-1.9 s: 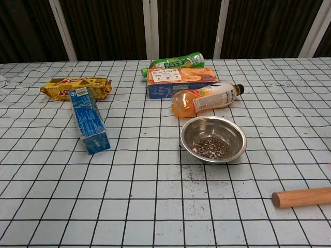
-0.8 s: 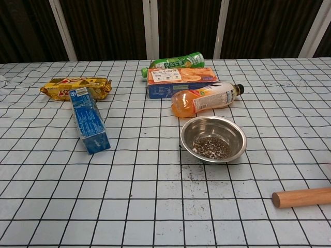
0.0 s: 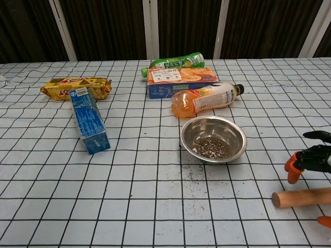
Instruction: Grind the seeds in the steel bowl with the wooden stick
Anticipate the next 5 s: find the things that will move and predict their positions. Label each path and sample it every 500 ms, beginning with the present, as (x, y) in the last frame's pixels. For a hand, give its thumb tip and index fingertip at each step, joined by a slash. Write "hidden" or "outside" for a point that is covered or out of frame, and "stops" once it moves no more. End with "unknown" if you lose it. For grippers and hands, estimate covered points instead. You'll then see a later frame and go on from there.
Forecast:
wooden stick: (306, 197) (306, 197) (306, 197) (306, 196) (306, 194) (307, 192) (308, 191) (307, 187) (309, 168) (321, 112) (323, 103)
robot hand with orange fingertips: (318, 220)/(292, 182) (303, 218)/(279, 182) (290, 210)/(272, 185) (285, 207)/(270, 187) (286, 205)/(271, 187) (289, 203)/(274, 186) (291, 201)/(277, 185) (288, 195)/(276, 180) (291, 174)/(279, 158) (305, 102)/(293, 85) outside

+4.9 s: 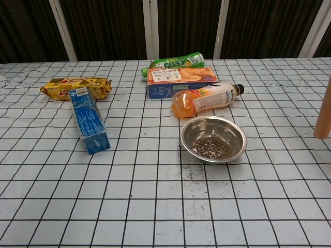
wooden stick: (326, 110) (314, 79) (290, 61) (256, 64) (239, 76) (234, 92) (234, 90) (237, 78) (234, 89) (233, 91) (233, 96)
robot hand with orange fingertips: outside outside outside (281, 5)/(275, 0) (254, 25)/(250, 13) (245, 50)/(241, 35) (245, 48)/(241, 32) (249, 33)/(244, 17) (244, 46)/(239, 31) (244, 49)/(239, 33) (243, 56)/(238, 39)

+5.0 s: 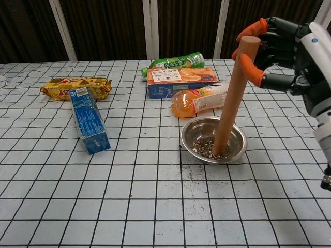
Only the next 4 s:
wooden stick: (233, 96) (236, 78) hidden hidden hidden hidden hidden hidden hidden
robot hand with orange fingertips: (243, 56)/(238, 39) (248, 34)/(243, 18) outside outside outside outside outside outside outside

